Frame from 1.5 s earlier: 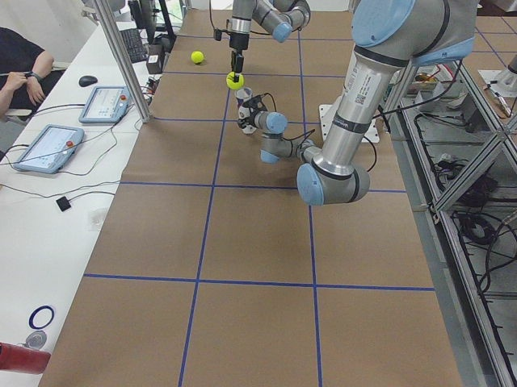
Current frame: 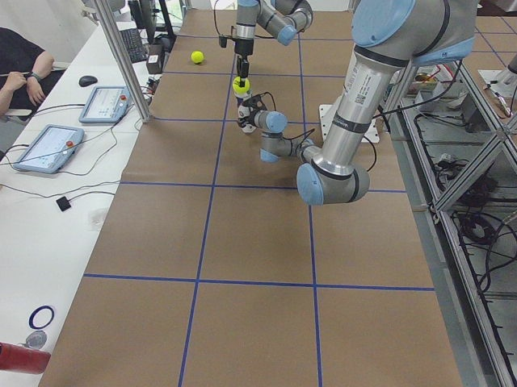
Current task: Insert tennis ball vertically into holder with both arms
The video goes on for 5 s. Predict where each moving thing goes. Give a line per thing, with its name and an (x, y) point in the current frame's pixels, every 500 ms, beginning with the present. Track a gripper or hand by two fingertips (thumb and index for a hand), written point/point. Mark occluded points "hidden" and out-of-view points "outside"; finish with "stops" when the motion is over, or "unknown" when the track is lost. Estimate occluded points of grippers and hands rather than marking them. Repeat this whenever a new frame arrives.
yellow tennis ball: (241, 85) (243, 95) (244, 105) (246, 116) (247, 120) (248, 124) stops
robot's right gripper: (241, 88)/(239, 84) (243, 89)/(240, 85) (245, 86)/(242, 81) (246, 85)/(242, 79) (246, 85)/(242, 79) (247, 84)/(243, 78) (247, 80)/(244, 74) (234, 72)/(232, 65) (216, 63)/(215, 54) (203, 53)/(202, 42) (199, 54)/(198, 43)

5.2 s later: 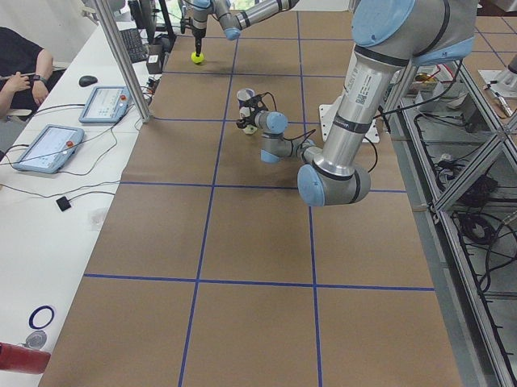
yellow tennis ball: (197, 57) (197, 57) (197, 57) (197, 57) (189, 50) (184, 41) (187, 44) (196, 52) (213, 67) (230, 82) (236, 85)
human hand on the left: (20, 73)/(30, 79) (20, 75)/(30, 80) (24, 76)/(32, 82) (27, 77)/(35, 85) (31, 81)/(38, 88) (35, 87)/(42, 94) (34, 89)/(42, 96) (34, 90)/(42, 97) (38, 88)/(44, 96) (41, 87)/(46, 94) (43, 88)/(47, 94)
human hand on the right: (35, 100)/(40, 105) (35, 100)/(40, 105) (35, 100)/(40, 104) (36, 99)/(40, 104) (37, 99)/(40, 103) (38, 97)/(42, 101) (36, 93)/(39, 99) (38, 90)/(40, 96) (43, 89)/(45, 94) (48, 88)/(50, 92) (49, 88)/(52, 92)
robot's right gripper: (198, 56)/(197, 45) (198, 59)/(198, 47) (199, 63)/(199, 51) (200, 63)/(199, 51) (195, 59)/(194, 50) (187, 48)/(186, 40) (188, 48)/(189, 42) (196, 56)/(197, 53) (212, 67)/(213, 64) (232, 87)/(233, 83) (243, 90)/(243, 84)

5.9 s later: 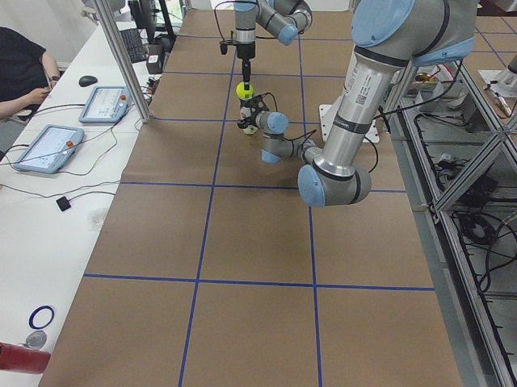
yellow tennis ball: (245, 90) (245, 99) (246, 108) (247, 116) stops
robot's left gripper: (240, 121)/(255, 112) (240, 121)/(255, 112) (240, 121)/(255, 113) (241, 126)/(256, 117) (243, 131)/(259, 122) (228, 135)/(246, 125) (198, 142)/(216, 130) (184, 156)/(203, 142) (173, 171)/(192, 158) (168, 201)/(187, 185) (174, 233)/(194, 214)
robot's right gripper: (246, 91)/(246, 86) (247, 90)/(247, 83) (249, 86)/(249, 79) (246, 82)/(246, 75) (239, 77)/(240, 70) (224, 61)/(226, 53) (216, 35)/(217, 28) (215, 22)/(217, 15) (218, 16)/(219, 9) (227, 17)/(228, 9) (233, 15)/(235, 7)

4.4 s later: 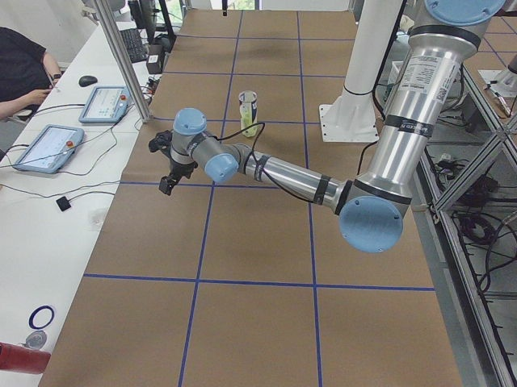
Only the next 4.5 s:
robot's left gripper: (169, 195)/(187, 180) (172, 225)/(192, 207) (182, 263)/(199, 240) (187, 265)/(201, 239) (193, 264)/(205, 236) (206, 270)/(217, 241) (215, 274)/(226, 245) (217, 274)/(227, 246) stops
robot's right gripper: (226, 16)/(227, 9) (232, 16)/(233, 8) (241, 12)/(241, 5) (251, 10)/(251, 4) (254, 8)/(254, 3) (255, 6)/(256, 1) (253, 4)/outside (251, 3)/outside stops

